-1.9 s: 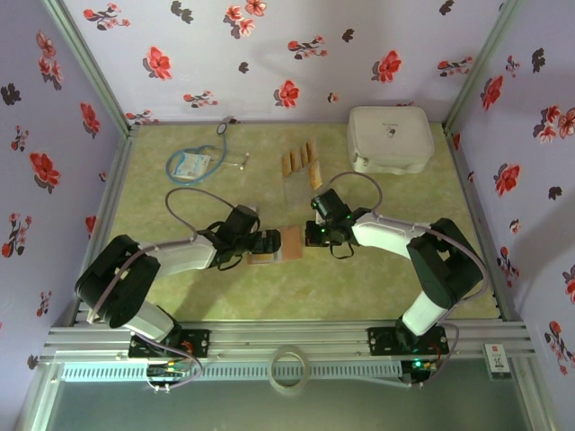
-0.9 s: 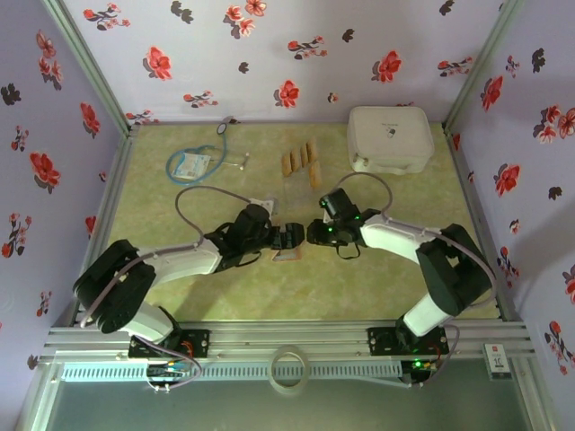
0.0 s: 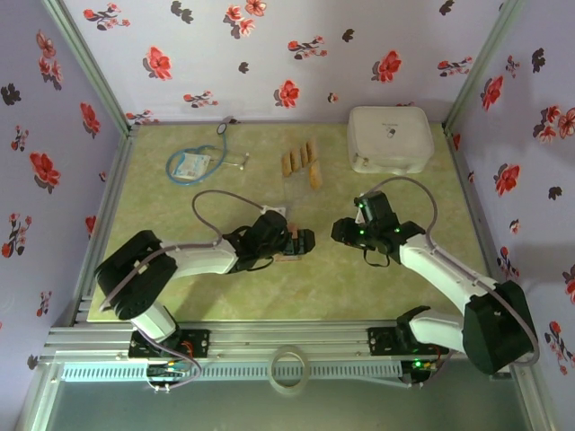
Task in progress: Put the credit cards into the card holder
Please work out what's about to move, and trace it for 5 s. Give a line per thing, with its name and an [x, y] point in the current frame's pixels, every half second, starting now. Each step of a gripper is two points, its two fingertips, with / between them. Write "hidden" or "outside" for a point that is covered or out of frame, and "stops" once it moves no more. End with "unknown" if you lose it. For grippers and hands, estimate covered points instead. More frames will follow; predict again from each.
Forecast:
robot's left gripper: [284, 239]/[311, 237] [241, 211]/[268, 203] [211, 222]/[238, 209] [220, 228]/[247, 218] [240, 224]/[269, 223] [248, 228]/[277, 230] stops
robot's right gripper: [335, 232]/[346, 235] [295, 233]/[303, 233] [271, 239]/[271, 239] [287, 244]/[287, 244] [289, 247]/[289, 247] [289, 248]/[289, 248] [288, 247]/[289, 247] [303, 228]/[312, 229] [304, 233]/[311, 233] [308, 235]/[309, 235] [298, 232]/[298, 232]

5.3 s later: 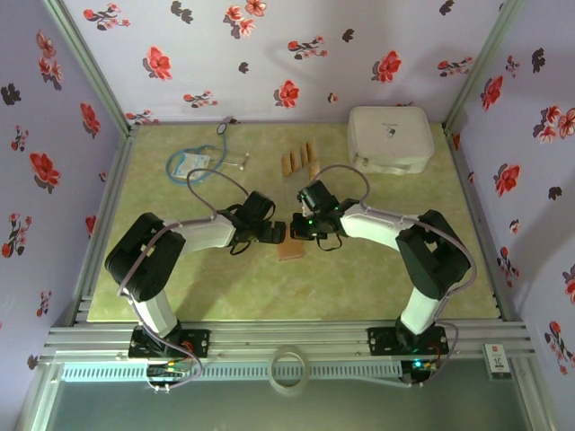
robot's left gripper: [249, 228]/[278, 231] [249, 228]/[278, 231] [249, 228]/[278, 231] [249, 228]/[278, 231] [249, 228]/[277, 231] [249, 228]/[278, 230] [240, 222]/[269, 222] [205, 175]/[236, 170] [154, 203]/[189, 199] [151, 209]/[182, 204] [158, 200]/[189, 198]
robot's right gripper: [293, 233]/[293, 233] [292, 236]/[292, 236] [291, 237]/[291, 237] [288, 238]/[288, 238] [288, 241]/[288, 241] [288, 245]/[288, 244] [278, 244]/[292, 242] [287, 219]/[317, 217] [381, 187]/[414, 198] [395, 206]/[426, 213] [393, 200]/[423, 208]

